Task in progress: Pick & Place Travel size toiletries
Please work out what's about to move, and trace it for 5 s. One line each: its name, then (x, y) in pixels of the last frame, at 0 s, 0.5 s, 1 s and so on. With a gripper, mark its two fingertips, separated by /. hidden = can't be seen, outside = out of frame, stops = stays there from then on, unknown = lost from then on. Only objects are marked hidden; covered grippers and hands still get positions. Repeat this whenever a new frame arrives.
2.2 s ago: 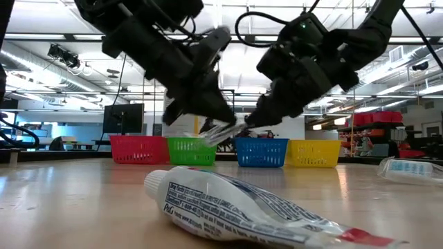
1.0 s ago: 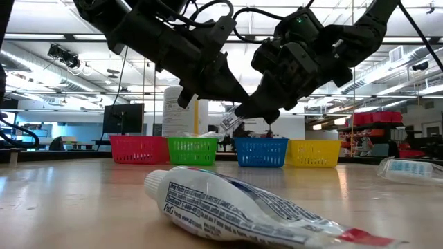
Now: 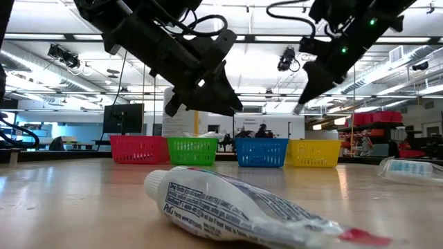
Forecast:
small clear plastic toiletry packet: (300, 107) (301, 137) (306, 151) (308, 157) stops
toothbrush in clear wrapper: (428, 173) (428, 173) (428, 173) (428, 173) (428, 173) (428, 173) (428, 173) (428, 173) (428, 173) (429, 174) (385, 133)
robot's left gripper: (233, 114)/(241, 108) (233, 114)/(241, 108) (233, 114)/(241, 108) (233, 115)/(241, 109) (237, 115)/(244, 107) (245, 101)/(251, 92) (250, 85)/(256, 75) (252, 89)/(256, 83) (252, 93)/(256, 90) stops
robot's right gripper: (300, 102)/(301, 102) (299, 135)/(301, 134) (299, 154)/(302, 153) (294, 136)/(297, 136) (288, 95)/(285, 101) (300, 80)/(292, 87) (314, 79)/(304, 86) (417, 148)/(406, 155) outside/(434, 161) outside/(437, 190) (382, 145)/(381, 145)

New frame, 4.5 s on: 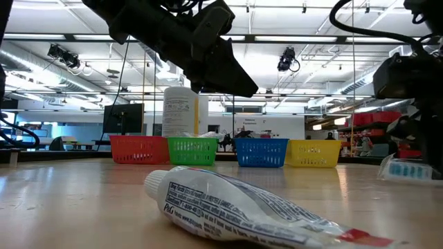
toothbrush in clear wrapper: (429, 174) (385, 133) (302, 36) (285, 12) (284, 13) (285, 15) (279, 25) (277, 32) (275, 37) (259, 60) (239, 90)
robot's left gripper: (252, 94)/(256, 90) (252, 94)/(256, 90) (263, 74)/(267, 68) (272, 28)/(277, 19) (272, 21)/(277, 12) (271, 31)/(279, 16) (268, 23)/(277, 6) (271, 25)/(274, 19) (272, 22)/(273, 18) (263, 44)/(265, 42) (240, 92)/(242, 91)
robot's right gripper: outside/(437, 190) (382, 145)/(381, 145) outside outside outside (262, 3)/(262, 3) (262, 4)/(262, 4) (262, 4)/(262, 4) (262, 6)/(262, 7) (270, 30)/(271, 30) (271, 37)/(273, 37)

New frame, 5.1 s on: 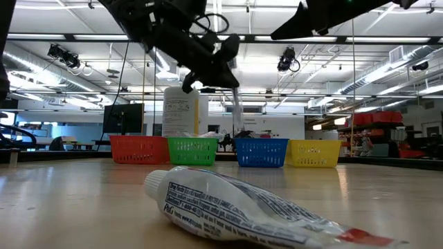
toothbrush in clear wrapper: (235, 96) (204, 102) (204, 119) (204, 129) (206, 138) stops
white toothpaste tube: (258, 211) (258, 211) (258, 211) (258, 211) (258, 211) (258, 211) (258, 211) (258, 211) (258, 211) (272, 213) (287, 214)
robot's left gripper: (237, 86)/(239, 85) (205, 95)/(207, 95) (203, 124)/(205, 124) (199, 126)/(207, 125) (206, 122)/(216, 121) (223, 107)/(230, 101) (160, 111)/(169, 100) (163, 103)/(167, 91) (198, 56)/(187, 30) (183, 145)/(152, 140) (171, 194)/(143, 203)
robot's right gripper: (271, 37)/(273, 37) (271, 39)/(272, 39) (269, 36)/(269, 36) (268, 36)/(269, 37) (268, 36)/(269, 37) (270, 45)/(270, 46) (274, 52)/(273, 53) (271, 45)/(270, 46) (273, 53)/(273, 54) (283, 68)/(282, 70) (289, 83)/(288, 85)

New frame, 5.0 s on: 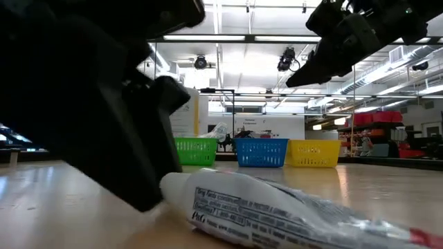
white toothpaste tube: (287, 214) (285, 217) (246, 219) (235, 220) (235, 220) (234, 220) (200, 209) (157, 194) (114, 180) (190, 148) (250, 109)
robot's left gripper: (171, 194)/(143, 203) (171, 199)/(139, 203) (217, 109)/(171, 93) (276, 97)/(268, 72) (278, 100)/(319, 48) (228, 124)/(264, 83) (220, 213)/(246, 213) (185, 215)/(186, 225) (168, 183)/(166, 188) (227, 152)/(231, 156) (277, 88)/(282, 89)
robot's right gripper: (289, 83)/(288, 85) (315, 98)/(311, 100) (315, 100)/(311, 102) (315, 100)/(311, 102) (315, 99)/(311, 102) (315, 99)/(311, 102) (313, 97)/(310, 100) (313, 97)/(310, 100) (313, 97)/(310, 100) (325, 114)/(321, 116) (361, 152)/(358, 152)

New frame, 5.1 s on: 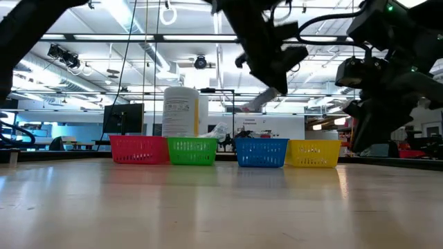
white toothpaste tube: (260, 101) (258, 139) (255, 155) stops
robot's left gripper: (280, 91)/(284, 93) (273, 131)/(277, 131) (258, 120)/(266, 122) (202, 48)/(210, 47) outside outside outside outside outside (44, 167)/(45, 166) (264, 81)/(270, 77)
robot's right gripper: (358, 150)/(354, 150) (355, 149)/(351, 148) (340, 137)/(336, 137) (314, 94)/(309, 96) (300, 65)/(294, 69) (299, 66)/(293, 70) (295, 74)/(290, 77) (297, 73)/(284, 79) (294, 74)/(281, 80) (290, 64)/(278, 70) (292, 62)/(279, 68)

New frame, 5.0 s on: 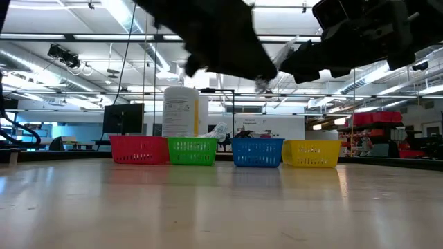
small clear plastic toiletry packet: (275, 65) (278, 63) (282, 61) (287, 71) (293, 101) (300, 130) (303, 138) (302, 135) (304, 141) (303, 148) (305, 154)
robot's left gripper: (264, 81)/(270, 77) (277, 73)/(283, 70) (278, 70)/(284, 67) (275, 71)/(284, 67) (259, 88)/(274, 82) (259, 89)/(273, 83) (259, 89)/(273, 84) (262, 89)/(276, 84) (264, 87)/(278, 82) (265, 87)/(279, 82) (244, 51)/(256, 47)
robot's right gripper: (292, 62)/(279, 68) (283, 55)/(273, 63) (280, 54)/(275, 58) (273, 59)/(271, 63) (280, 112)/(280, 112) (302, 122)/(304, 121) (297, 139)/(301, 138) (296, 125)/(300, 124) (299, 131)/(302, 130) (297, 128)/(300, 128) (286, 107)/(287, 108)

